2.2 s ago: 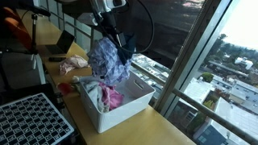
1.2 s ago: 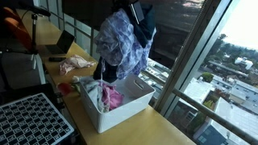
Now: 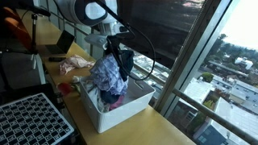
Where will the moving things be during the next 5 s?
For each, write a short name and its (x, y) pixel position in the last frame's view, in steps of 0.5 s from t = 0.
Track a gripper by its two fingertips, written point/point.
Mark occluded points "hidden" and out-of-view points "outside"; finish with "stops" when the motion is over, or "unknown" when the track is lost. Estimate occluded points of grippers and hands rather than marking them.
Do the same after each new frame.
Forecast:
purple patterned garment: (109, 75) (117, 83) (123, 90) (125, 92) stops
dark navy garment: (119, 77) (118, 84) (118, 89) stops
small white cloth: (78, 80) (78, 80) (78, 80) (78, 80) (78, 80) (78, 80) (78, 80) (77, 78) (77, 75) (88, 63) (101, 52)
gripper: (118, 66)/(116, 65) (120, 68)/(114, 65) (121, 54)/(110, 51) (100, 52)/(90, 49) (82, 68)/(74, 64) (82, 78)/(74, 74) (82, 83)/(74, 79) (80, 81)/(77, 79) (79, 77)/(78, 77) (85, 65)/(85, 64) (104, 53)/(103, 53)

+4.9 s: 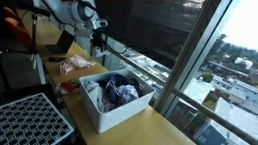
small white cloth: (100, 52) (110, 65) (113, 81) (112, 84) stops
red radish plush toy: (68, 87) (68, 87) (68, 87) (68, 87) (68, 87) (68, 87) (68, 87) (72, 82) (84, 60) (94, 64) (103, 72)
gripper: (102, 53)/(101, 53) (114, 62)/(113, 62) (115, 70)/(110, 68) (86, 63)/(78, 59) (69, 67)/(61, 64) (72, 77)/(64, 74) (71, 89)/(64, 86) (72, 84)/(69, 83) (83, 60)/(81, 60) (110, 49)/(109, 49) (122, 59)/(118, 59)

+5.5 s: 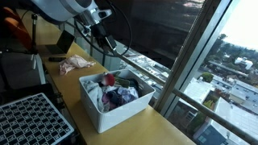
pale pink garment: (75, 64) (75, 64) (75, 64) (75, 64) (75, 64) (85, 63) (95, 61) (106, 54) (108, 64) (105, 85) (110, 98)
gripper: (116, 54)/(108, 53) (98, 53)/(90, 51) (86, 59)/(78, 55) (77, 63)/(69, 58) (76, 65)/(71, 62) (84, 64)/(83, 63) (96, 56)/(95, 55) (108, 46)/(107, 46) (113, 53)/(112, 52) (105, 74)/(101, 71) (104, 73)/(97, 66)

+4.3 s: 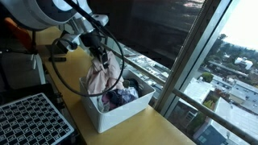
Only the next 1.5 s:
pale pink garment: (104, 75) (107, 93) (111, 100) (112, 101)
gripper: (107, 67)/(105, 66) (106, 76)/(100, 71) (100, 71)/(93, 64) (100, 71)/(93, 64)

